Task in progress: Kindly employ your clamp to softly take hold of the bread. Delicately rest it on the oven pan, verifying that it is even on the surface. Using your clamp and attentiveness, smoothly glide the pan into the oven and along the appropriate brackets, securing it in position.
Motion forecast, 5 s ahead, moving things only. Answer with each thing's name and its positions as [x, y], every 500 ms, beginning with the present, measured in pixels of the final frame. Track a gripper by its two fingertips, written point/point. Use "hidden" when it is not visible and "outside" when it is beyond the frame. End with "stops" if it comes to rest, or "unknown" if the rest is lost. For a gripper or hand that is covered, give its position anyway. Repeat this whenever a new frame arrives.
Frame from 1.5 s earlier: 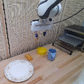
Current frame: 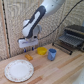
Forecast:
orange bread piece: [29, 57] [29, 57] [29, 57] [29, 56] [30, 51] [30, 45] [34, 38] [37, 30] [44, 25] [51, 24] [59, 25]
gripper: [33, 50]/[26, 51] [32, 53]/[25, 55] [33, 56]/[26, 58] [32, 57]/[27, 59] [31, 55]/[27, 56] [32, 45]/[28, 46] [36, 38]/[31, 38] [41, 31]/[36, 31] [47, 26]/[42, 26] [55, 24]/[50, 24] [62, 25]/[58, 25]

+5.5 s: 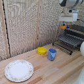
orange bread piece: [64, 27] [66, 29] [68, 32] [69, 35] [68, 38] [68, 39] stops
gripper: [68, 28]/[64, 27] [72, 30]/[68, 29] [74, 32]/[70, 32] [72, 35]/[68, 34] [73, 36]/[69, 36] [73, 36]/[68, 35] [72, 31]/[66, 30] [69, 29]/[64, 28] [69, 22]/[63, 22] [72, 14]/[65, 14] [75, 12]/[67, 13]

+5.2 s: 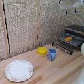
gripper: [76, 12]/[68, 14] [77, 12]/[69, 15] [75, 15]/[67, 18] [72, 18]/[65, 23] [68, 22]/[62, 27] [66, 26]/[61, 31] [66, 28]/[62, 34] [64, 32]/[61, 38] [63, 34]/[61, 40] [62, 37]/[60, 42] [64, 37]/[62, 43]

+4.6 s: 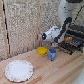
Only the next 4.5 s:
orange bread piece: [68, 39] [68, 39] [68, 39] [69, 39] [69, 38] [69, 38] [70, 37] [71, 37] hidden hidden
gray ribbed oven pan: [71, 40] [71, 40] [71, 40] [72, 39] [72, 39] [73, 38] [74, 38] [75, 37] [76, 37] [78, 36]
gripper: [62, 37]/[60, 43] [65, 37]/[62, 43] [67, 39]/[65, 43] [67, 41]/[66, 43] [67, 41]/[66, 42] [67, 39]/[66, 40] [68, 38]/[67, 40] [69, 38]/[68, 40] [72, 38]/[72, 39] [74, 37]/[74, 39]

